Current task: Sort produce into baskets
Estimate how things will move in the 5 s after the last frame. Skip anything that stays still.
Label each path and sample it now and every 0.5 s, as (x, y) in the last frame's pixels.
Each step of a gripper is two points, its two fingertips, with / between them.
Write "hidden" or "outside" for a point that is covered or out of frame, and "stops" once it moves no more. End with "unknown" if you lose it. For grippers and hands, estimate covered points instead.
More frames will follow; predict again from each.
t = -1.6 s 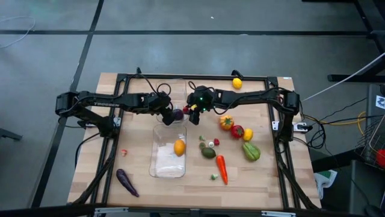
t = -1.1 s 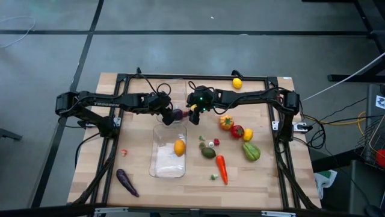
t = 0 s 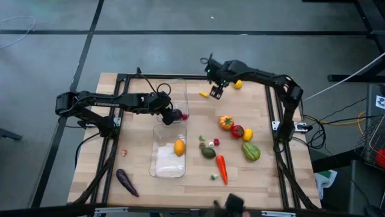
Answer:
yellow lemon: (237, 83) (237, 83) (237, 84) (237, 85) (238, 86) hidden (196, 99) (182, 126) (177, 140) stops
robot's right gripper: (217, 89)/(222, 80) (230, 79)/(236, 73) (234, 85)/(240, 80) (234, 89)/(241, 83) (232, 89)/(237, 84) (218, 91)/(222, 89) (192, 101)/(192, 97) (181, 133)/(178, 127) (176, 144)/(174, 135) stops

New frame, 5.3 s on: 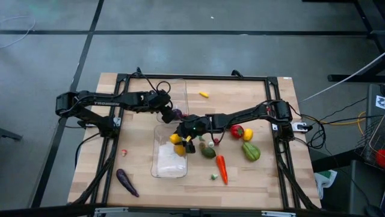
yellow lemon: (176, 139) (174, 135) (174, 135) (175, 136) (176, 137) (162, 142) stops
robot's right gripper: (175, 143)/(174, 133) (174, 140)/(174, 131) (174, 140)/(174, 130) (174, 141)/(174, 132) (175, 142)/(174, 132) (176, 148)/(174, 134) (193, 143)/(191, 129) (220, 133)/(220, 117) (234, 128)/(237, 114) (237, 133)/(241, 120) (237, 136)/(240, 123)

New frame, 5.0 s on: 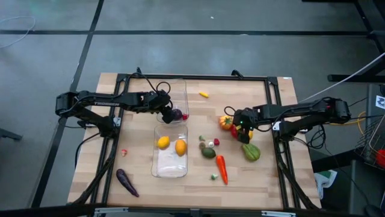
red tomato: (237, 131) (237, 131) (236, 131) (229, 129) (220, 126) (205, 123) (190, 123) (181, 129) (178, 132) (176, 138) (175, 138)
robot's left gripper: (168, 105)/(172, 109) (168, 105)/(172, 109) (168, 105)/(172, 109) (168, 104)/(172, 109) (174, 98)/(178, 103) (173, 97)/(176, 103) (153, 115)/(155, 121) (149, 124)/(152, 129) (160, 128)/(163, 132) (165, 131)/(168, 135) (166, 132)/(169, 136)
robot's right gripper: (237, 136)/(240, 123) (237, 136)/(240, 124) (235, 136)/(238, 125) (232, 138)/(234, 128) (219, 131)/(221, 120) (205, 130)/(206, 119) (187, 128)/(189, 117) (178, 138)/(179, 126) (177, 137)/(179, 126) (175, 145)/(177, 134) (174, 144)/(176, 132)

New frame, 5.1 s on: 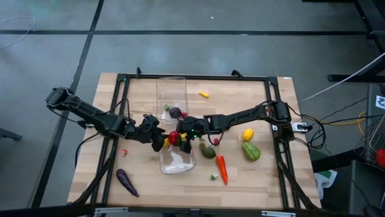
robot's left gripper: (166, 132)/(169, 136) (166, 132)/(169, 136) (166, 132)/(169, 136) (166, 132)/(169, 136) (166, 132)/(169, 136) (153, 137)/(156, 140) (136, 146)/(141, 147) (126, 148)/(132, 151) (124, 150)/(129, 153) stops
robot's right gripper: (174, 144)/(176, 132) (174, 143)/(176, 132) (173, 142)/(177, 129) (173, 142)/(177, 129) (176, 139)/(179, 123) (199, 132)/(200, 115) (219, 129)/(220, 112) (228, 131)/(231, 115) stops

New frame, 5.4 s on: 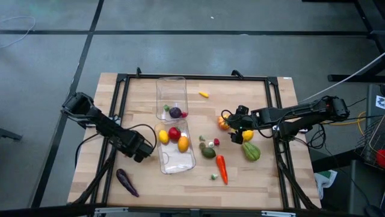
robot's left gripper: (124, 152)/(127, 154) (135, 157)/(137, 159) (150, 143)/(153, 145) (164, 109)/(166, 111) (164, 107)/(167, 109) (166, 111)/(168, 113) (165, 109)/(167, 111) stops
robot's right gripper: (228, 133)/(232, 118) (228, 133)/(231, 118) (226, 132)/(230, 118) (226, 132)/(230, 118) (226, 132)/(230, 118) (226, 132)/(230, 118) (226, 132)/(230, 118) (221, 131)/(225, 116) (211, 106)/(217, 93) (205, 96)/(212, 86) (201, 98)/(209, 89)

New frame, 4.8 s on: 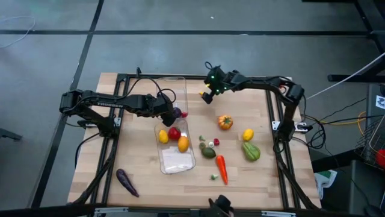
small yellow banana: (204, 95) (204, 95) (204, 95) (204, 95) (205, 95) (196, 98) (188, 101) (179, 105) (179, 106) stops
robot's right gripper: (202, 97)/(209, 88) (203, 99)/(210, 91) (205, 98)/(209, 93) (205, 98)/(207, 96) (205, 98)/(207, 96) (203, 92)/(204, 90) (192, 101)/(193, 99) (183, 107)/(184, 105) (183, 107)/(183, 104) (183, 110)/(183, 108) (183, 112)/(184, 108)

